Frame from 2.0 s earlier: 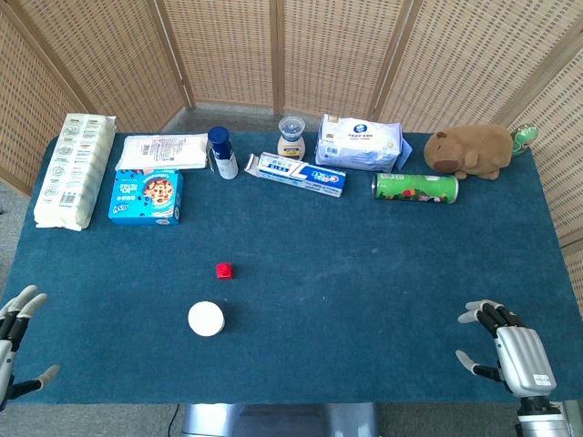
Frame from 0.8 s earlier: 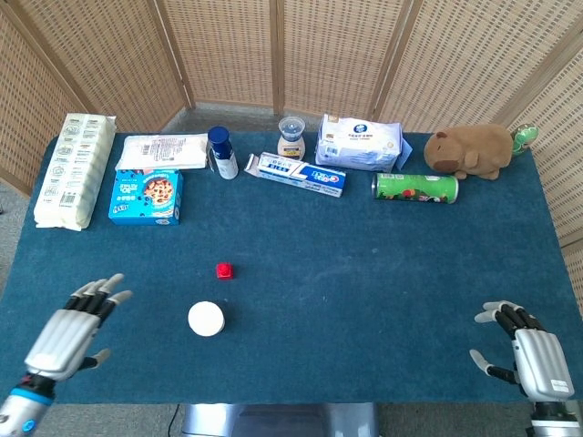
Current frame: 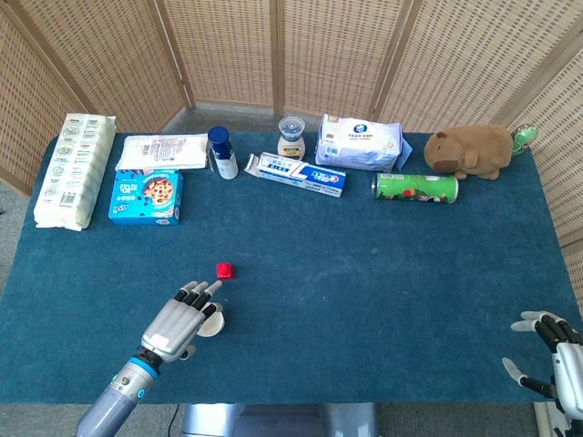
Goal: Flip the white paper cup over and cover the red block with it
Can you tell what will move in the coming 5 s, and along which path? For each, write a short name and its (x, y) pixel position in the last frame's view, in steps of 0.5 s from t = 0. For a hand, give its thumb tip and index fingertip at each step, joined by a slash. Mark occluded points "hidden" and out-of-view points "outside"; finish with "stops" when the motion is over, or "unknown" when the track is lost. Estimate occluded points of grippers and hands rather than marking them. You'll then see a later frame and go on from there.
white paper cup: (206, 318) (210, 315) (207, 318) (207, 318) (205, 318) (199, 315) (195, 316) (181, 304) (179, 291) (181, 290) (179, 295)
left robot hand: (194, 348)/(221, 308) (198, 341)/(223, 300) (197, 338)/(223, 300) (201, 337)/(223, 306) (199, 335)/(215, 312) (195, 330)/(205, 308) (189, 327)/(192, 303) (172, 322)/(175, 271) (162, 326)/(175, 269) (158, 329)/(182, 290) (167, 324)/(191, 290)
right robot hand: (504, 359)/(511, 327) (504, 358)/(512, 327) (507, 358)/(515, 327) (510, 361)/(519, 329) (509, 360)/(519, 329) (505, 358)/(515, 327) (494, 356)/(501, 324) (491, 355)/(498, 323) (494, 357)/(502, 325) (500, 359)/(509, 327) (503, 360)/(513, 329)

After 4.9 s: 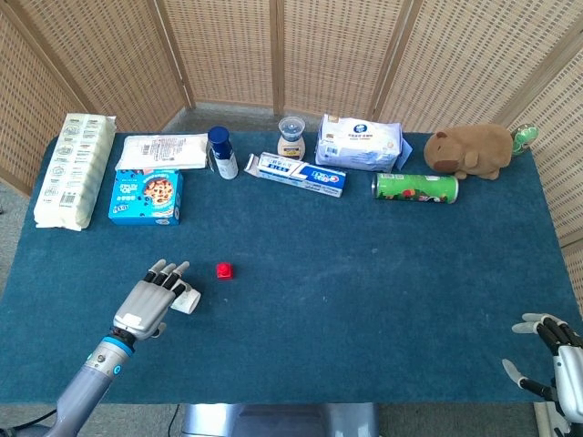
white paper cup: (179, 295) (179, 294) (181, 290) (177, 292) (174, 293) (172, 294) (179, 296) (194, 287) (206, 274) (216, 267) (217, 269)
left robot hand: (166, 325)/(189, 290) (174, 321)/(195, 292) (180, 317)/(200, 288) (177, 318)/(195, 293) (174, 318)/(191, 293) (170, 317)/(187, 292) (176, 312)/(190, 291) (192, 303)/(201, 275) (203, 285)/(207, 256) (212, 274)/(213, 248) (213, 275)/(214, 249)

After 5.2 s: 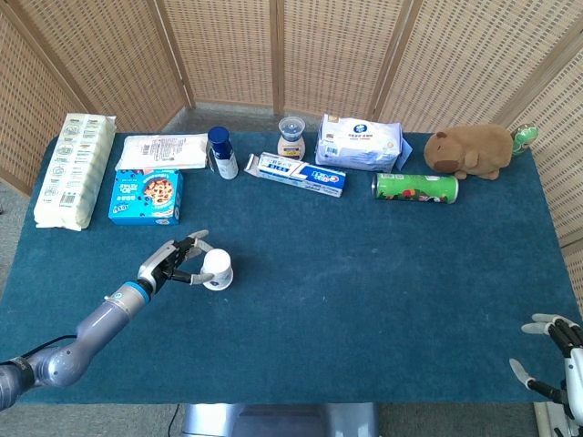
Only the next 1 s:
left robot hand: (213, 276)/(214, 249) (210, 277)/(210, 239) (192, 292)/(194, 239)
right robot hand: (511, 360)/(522, 329) (509, 359)/(521, 328) (501, 356)/(510, 325)

